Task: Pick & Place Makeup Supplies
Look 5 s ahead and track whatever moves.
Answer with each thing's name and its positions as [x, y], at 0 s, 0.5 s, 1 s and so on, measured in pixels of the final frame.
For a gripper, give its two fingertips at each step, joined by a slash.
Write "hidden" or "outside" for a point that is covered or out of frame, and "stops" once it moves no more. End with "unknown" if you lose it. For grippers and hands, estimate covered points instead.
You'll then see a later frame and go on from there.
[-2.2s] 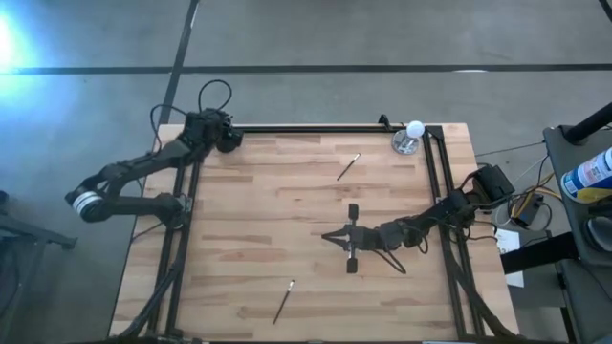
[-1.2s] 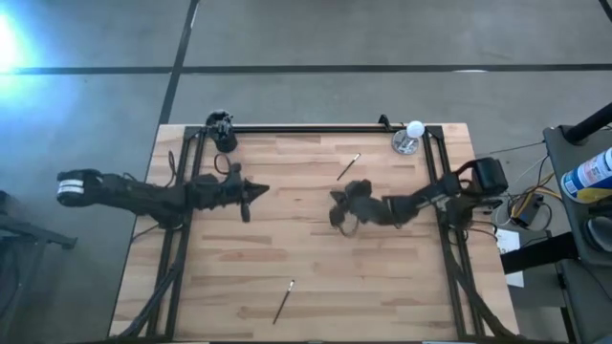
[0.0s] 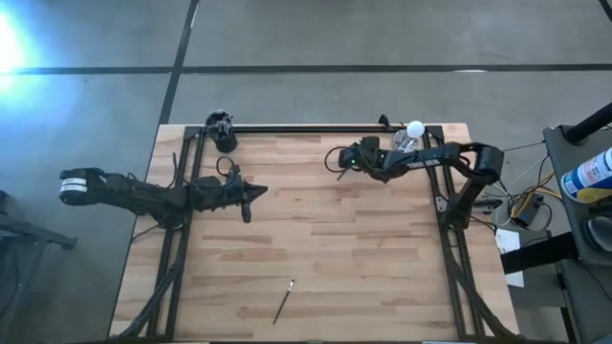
black makeup brush: [349, 166] [349, 167] [351, 168] [348, 172] [342, 176] [337, 180] [322, 199] [308, 215] [308, 216] [307, 212] [297, 186]
robot's left gripper: [268, 189]/[268, 189] [268, 189]/[268, 189] [267, 191]/[267, 191] [266, 189]/[268, 194] [267, 190]/[269, 195] [270, 189]/[271, 195] [276, 196]/[275, 203] [299, 208]/[298, 216] [304, 207]/[302, 215] [310, 209]/[309, 217] [307, 203]/[307, 204]
robot's right gripper: [357, 153]/[363, 154] [352, 158]/[359, 157] [346, 160]/[347, 160] [345, 164]/[346, 163] [343, 170]/[344, 169] [331, 175]/[332, 175] [317, 191]/[317, 190] [303, 207]/[303, 206] [303, 211]/[303, 210] [303, 211]/[303, 210] [304, 205]/[305, 203]

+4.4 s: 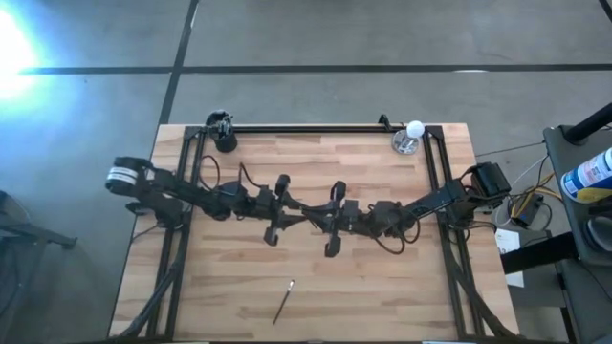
black makeup brush: [309, 217] [299, 191] [290, 165] [244, 123] [226, 118] [223, 122] stops
robot's left gripper: [310, 209]/[308, 217] [309, 208]/[309, 209] [293, 163]/[293, 163] [250, 121]/[250, 122] [227, 114]/[227, 114] [222, 117]/[222, 117] [221, 121]/[225, 123] [220, 123]/[225, 125] [250, 161]/[251, 162] [259, 227]/[259, 227] [277, 265]/[277, 265]
robot's right gripper: [303, 211]/[303, 210] [304, 209]/[304, 207] [305, 205]/[306, 202] [306, 205]/[306, 205] [306, 205]/[306, 205] [306, 205]/[306, 205] [306, 205]/[306, 205] [305, 206]/[305, 206] [303, 233]/[303, 233] [310, 254]/[310, 254] [312, 259]/[312, 259]

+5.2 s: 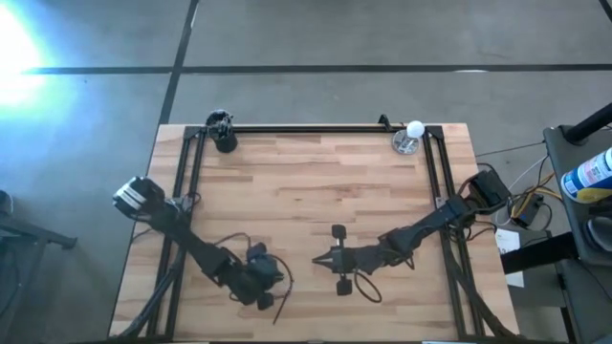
black makeup brush: [284, 302] [284, 302] [284, 302] [284, 302] [285, 294] [287, 276] [289, 266] [291, 265] [293, 263] stops
robot's left gripper: [283, 277]/[284, 279] [289, 277]/[292, 285] [292, 277]/[295, 285] [292, 279]/[294, 286] [288, 277]/[288, 277] [288, 263]/[288, 263] [292, 252]/[292, 252] [295, 249]/[295, 249] stops
robot's right gripper: [313, 261]/[313, 261] [313, 262]/[313, 262] [313, 262]/[313, 262] [313, 262]/[313, 262] [313, 262]/[313, 262] [313, 260]/[313, 260] [301, 261]/[302, 253] [291, 266]/[293, 253] [294, 266]/[296, 255] [293, 268]/[295, 255] [290, 260]/[291, 256]

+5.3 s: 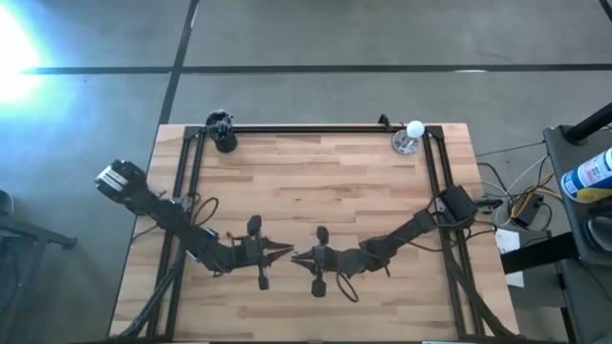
black makeup brush: [295, 259] [296, 258] [295, 255] [290, 239] [270, 198] [240, 141] [222, 117] [223, 120] stops
robot's left gripper: [293, 247]/[293, 248] [291, 258]/[290, 267] [300, 255]/[299, 264] [297, 250]/[297, 251] [280, 181]/[280, 182] [240, 120]/[240, 120] [219, 115]/[220, 115] [224, 118]/[224, 118] [222, 119]/[224, 120] [221, 121]/[225, 123] [224, 127]/[228, 129]
robot's right gripper: [292, 259]/[292, 259] [291, 260]/[292, 259] [291, 260]/[291, 260] [291, 259]/[292, 256] [292, 260]/[293, 255] [293, 259]/[293, 259] [293, 258]/[293, 258] [293, 258]/[293, 258] [293, 258]/[293, 258] [291, 255]/[291, 255] [285, 231]/[285, 231]

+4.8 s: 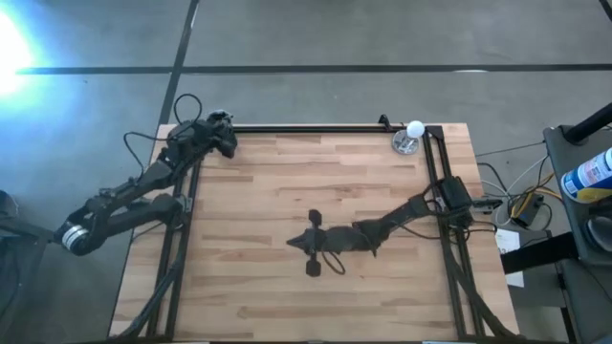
robot's left gripper: [224, 125]/[228, 127] [230, 134]/[230, 134] [243, 158]/[243, 158] [249, 171]/[249, 171] [249, 175]/[249, 175] [246, 177]/[246, 177] [240, 185]/[240, 185] stops
robot's right gripper: [288, 243]/[288, 243] [285, 200]/[285, 200] [305, 182]/[305, 182] [355, 179]/[356, 179] [381, 181]/[381, 181] [389, 182]/[389, 182] stops

